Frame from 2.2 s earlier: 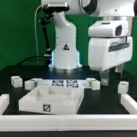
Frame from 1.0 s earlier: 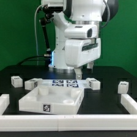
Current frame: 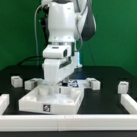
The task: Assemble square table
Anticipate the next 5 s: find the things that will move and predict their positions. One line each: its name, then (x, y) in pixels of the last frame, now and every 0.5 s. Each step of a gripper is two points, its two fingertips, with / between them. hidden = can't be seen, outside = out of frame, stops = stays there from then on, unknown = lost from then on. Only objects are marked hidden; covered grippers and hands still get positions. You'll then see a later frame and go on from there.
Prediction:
white square tabletop: (54, 99) (52, 99) (51, 99) (63, 101) (77, 102) (91, 103) (101, 104) (102, 105) stops
gripper: (58, 94)/(64, 89) (59, 93)/(62, 91) (60, 92)/(61, 92) (65, 93)/(65, 92) (76, 94)/(76, 93) (83, 96)/(83, 96) (96, 99)/(96, 98) (97, 100)/(95, 98) (98, 102)/(94, 96) (98, 101)/(94, 96) (103, 84)/(107, 81)

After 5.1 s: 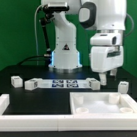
gripper: (106, 84)/(112, 81) (105, 85)/(116, 82) (113, 82)/(132, 81) (111, 83)/(131, 82) (109, 82)/(129, 83) (113, 83)/(132, 85) (114, 84)/(133, 86) (115, 86)/(134, 87) (116, 89)/(133, 90) (116, 90)/(133, 91) (115, 88)/(132, 90)

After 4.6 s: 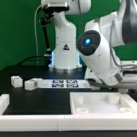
white table leg: (123, 87) (122, 87) (121, 87) (119, 83) (115, 71) (111, 59) (113, 63) (119, 67) (126, 69) (127, 66) (125, 70)
gripper: (115, 90)/(133, 91) (115, 88)/(132, 90) (119, 89)/(127, 89) (118, 88)/(126, 89) (113, 75)/(121, 75) (106, 63)/(115, 62) (108, 60)/(118, 59) (113, 61)/(124, 60) (120, 62)/(132, 61) (122, 58)/(134, 57) (120, 62)/(132, 61)

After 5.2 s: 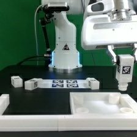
white table leg: (125, 72) (128, 84) (127, 89) (127, 94) (127, 96) stops
gripper: (120, 62)/(132, 62) (123, 75)/(134, 74) (121, 81)/(132, 80) (122, 84)/(134, 84) (122, 89)/(134, 88) (116, 90)/outside (114, 90)/outside (113, 87)/outside (115, 87)/outside (120, 90)/outside (123, 90)/(135, 90)

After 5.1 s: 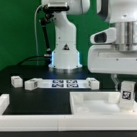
gripper: (123, 90)/(135, 91) (123, 92)/(129, 94) (120, 92)/(134, 93) (117, 91)/outside (116, 92)/outside (121, 92)/(134, 92) (123, 92)/(129, 94) (123, 90)/(136, 94) (116, 92)/outside (116, 91)/outside (121, 91)/(133, 92)

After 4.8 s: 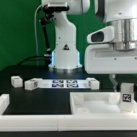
gripper: (120, 91)/(135, 91) (121, 91)/(130, 93) (123, 90)/(127, 93) (118, 90)/outside (115, 92)/outside (122, 92)/(133, 92) (120, 91)/(129, 94) (124, 90)/(125, 94) (124, 89)/outside (119, 90)/outside (115, 95)/outside

